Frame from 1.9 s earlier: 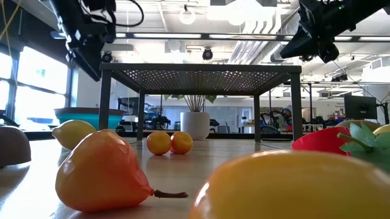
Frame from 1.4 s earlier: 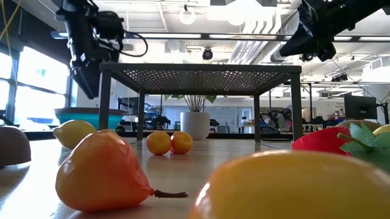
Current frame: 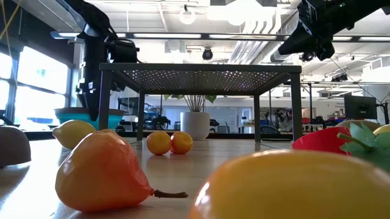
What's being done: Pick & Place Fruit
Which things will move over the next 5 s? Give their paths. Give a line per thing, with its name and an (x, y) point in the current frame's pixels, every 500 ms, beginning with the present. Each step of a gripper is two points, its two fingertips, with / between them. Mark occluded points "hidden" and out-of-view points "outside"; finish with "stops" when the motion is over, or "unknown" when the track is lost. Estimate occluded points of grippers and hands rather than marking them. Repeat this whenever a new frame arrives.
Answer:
blue collapsible colander: (90, 120) (85, 120) (93, 98) (110, 63) (127, 32) (143, 27) (154, 26) (163, 26) (170, 26) (176, 27) (173, 32)
robot's left gripper: (91, 119)/(93, 119) (93, 118)/(93, 118) (102, 96)/(102, 97) (124, 49)/(125, 49) (134, 20)/(134, 20) (147, 15)/(147, 15) (156, 11)/(156, 11) (172, 1)/(172, 1) (183, 12)/(183, 12) (180, 5)/(180, 4) (169, 30)/(169, 30)

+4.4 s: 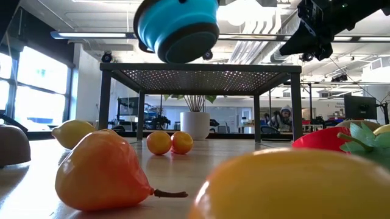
blue collapsible colander: (177, 26) (174, 31) (171, 36) (173, 37) (176, 39) stops
robot's left gripper: (180, 3)/(180, 3) (169, 30)/(169, 30) (167, 30)/(167, 30) (174, 29)/(174, 28) (173, 29)/(173, 26) outside outside outside outside outside outside

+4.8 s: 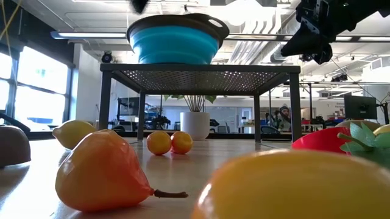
blue collapsible colander: (177, 40) (177, 40) (177, 40) (177, 40) (177, 40) (177, 40) (177, 40) (181, 41) (187, 42) (191, 43) (191, 43)
robot's left gripper: outside outside outside (96, 17)/(96, 17) (106, 52)/(106, 52) (121, 55)/(121, 55) (132, 63)/(132, 63) (149, 65)/(149, 65) (159, 59)/(159, 59) (133, 41)/(133, 41) (121, 23)/(121, 23)
robot's right gripper: (280, 53)/(281, 55) (270, 60)/(270, 62) (263, 61)/(263, 62) (259, 53)/(259, 54) (258, 52)/(258, 53) (258, 52)/(258, 53) (259, 52)/(259, 54) (259, 53)/(259, 54) (259, 54)/(259, 55) (259, 54)/(260, 55) (261, 45)/(262, 45)

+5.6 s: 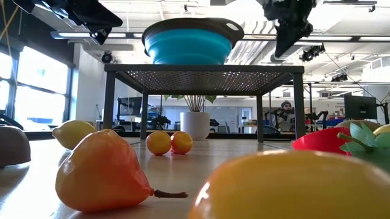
robot's right gripper: (276, 59)/(276, 59) (284, 81)/(284, 81) (291, 104)/(291, 104) (296, 107)/(296, 107) (311, 119)/(309, 120) (317, 132)/(314, 130) (316, 141)/(313, 138) (312, 143)/(310, 139) (311, 142)/(310, 140) (314, 142)/(314, 141) (312, 123)/(312, 122)

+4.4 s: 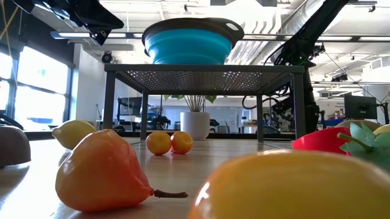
black-handled knife: hidden (306, 128) (306, 96) (288, 66) (272, 58) (261, 58) (265, 62) (268, 63) (269, 64) stops
robot's left gripper: (123, 26)/(123, 26) (121, 28)/(121, 28) (121, 28)/(121, 28) (120, 31)/(120, 31) (117, 36)/(117, 36) (117, 36)/(117, 36) (113, 40)/(113, 40) stops
robot's right gripper: (311, 143)/(311, 142) (313, 129)/(313, 128) (300, 95)/(302, 95) (284, 64)/(286, 65) (269, 43)/(271, 46) (263, 60)/(265, 62) (256, 62)/(259, 64) (256, 69)/(259, 71) (254, 71)/(259, 75) (246, 58)/(255, 66) (258, 39)/(258, 40)

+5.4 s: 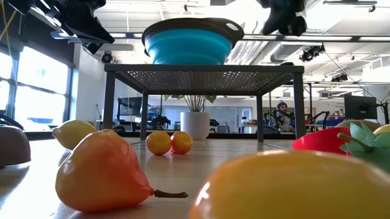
robot's right gripper: (263, 36)/(263, 36) (268, 35)/(268, 35) (277, 43)/(277, 43) (279, 55)/(279, 55) stops

